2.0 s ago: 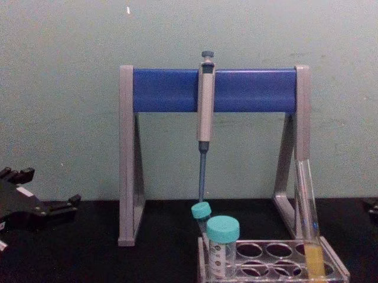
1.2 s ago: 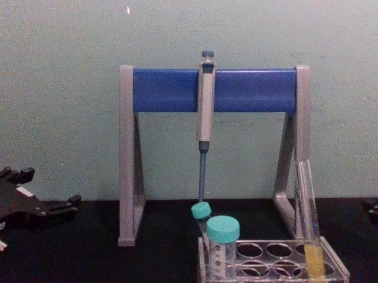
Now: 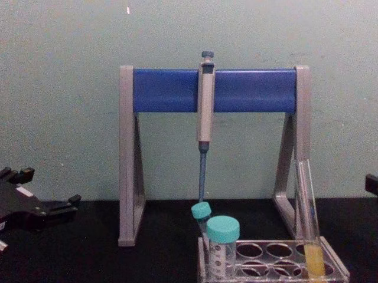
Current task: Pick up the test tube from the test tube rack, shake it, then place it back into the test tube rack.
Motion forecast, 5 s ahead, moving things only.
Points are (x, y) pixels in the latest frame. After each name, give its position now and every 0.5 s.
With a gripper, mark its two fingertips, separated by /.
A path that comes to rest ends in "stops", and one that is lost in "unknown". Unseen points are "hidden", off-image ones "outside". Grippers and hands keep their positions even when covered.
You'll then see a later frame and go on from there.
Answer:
glass test tube with yellow liquid: (311, 231) (311, 231) (311, 231) (311, 231) (311, 231) (311, 231) (311, 231) (315, 230) (315, 230) (317, 222) (321, 202)
robot's right gripper: (368, 180)/outside (336, 175)/(372, 148) (303, 181)/(334, 160) (290, 191)/(321, 174) (287, 197)/(317, 181) (287, 198)/(316, 181) (290, 195)/(311, 183) (299, 191)/(307, 186) (300, 191)/(307, 187) (302, 185)/(309, 181) (306, 164)/(313, 161)

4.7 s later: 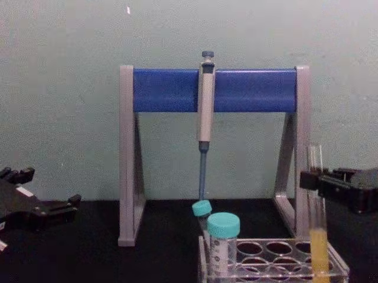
glass test tube with yellow liquid: (318, 218) (322, 192) (327, 165) (328, 142) (316, 135) (322, 133) (327, 130) (323, 128) (308, 135) (328, 142) (322, 134)
robot's right gripper: (304, 178)/(311, 174) (308, 155)/(314, 152) (321, 114)/(329, 111) (322, 98)/(330, 96) (304, 92)/(312, 89) (293, 97)/(299, 94) (333, 97)/(340, 93) (316, 82)/(324, 80) (293, 81)/(299, 79) (331, 95)/(337, 92) (320, 82)/(328, 80)

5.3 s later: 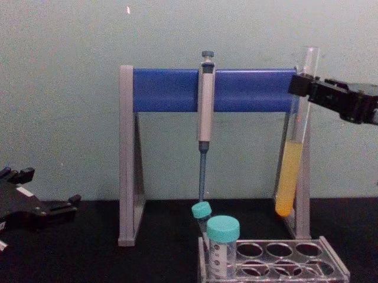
glass test tube with yellow liquid: (297, 131) (317, 140) (327, 129) (328, 141) (333, 154) (338, 167) (331, 182) (327, 195) (323, 206) (320, 217) (318, 225)
robot's right gripper: (293, 82)/(299, 81) (308, 89)/(313, 86) (321, 79)/(327, 77) (315, 81)/(321, 79) (326, 98)/(332, 95) (331, 117)/(336, 113) (323, 131)/(329, 128) (318, 147)/(323, 143) (313, 162)/(319, 158) (310, 176)/(315, 172) (307, 183)/(312, 179)

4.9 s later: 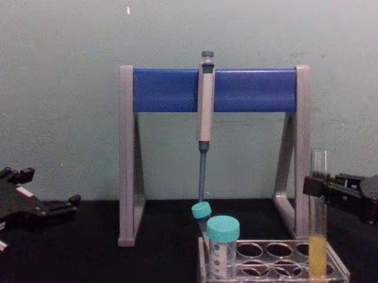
glass test tube with yellow liquid: (318, 224) (318, 229) (318, 231) (315, 231) (313, 231) stops
robot's right gripper: (307, 182)/(312, 177) (306, 189)/(311, 184) (305, 192)/(310, 188) (305, 192)/(310, 188) (302, 194)/(311, 187) (296, 198)/(315, 182) (296, 199)/(317, 181) (300, 174)/(324, 155) (355, 107)/outside (362, 182)/outside (360, 195)/outside

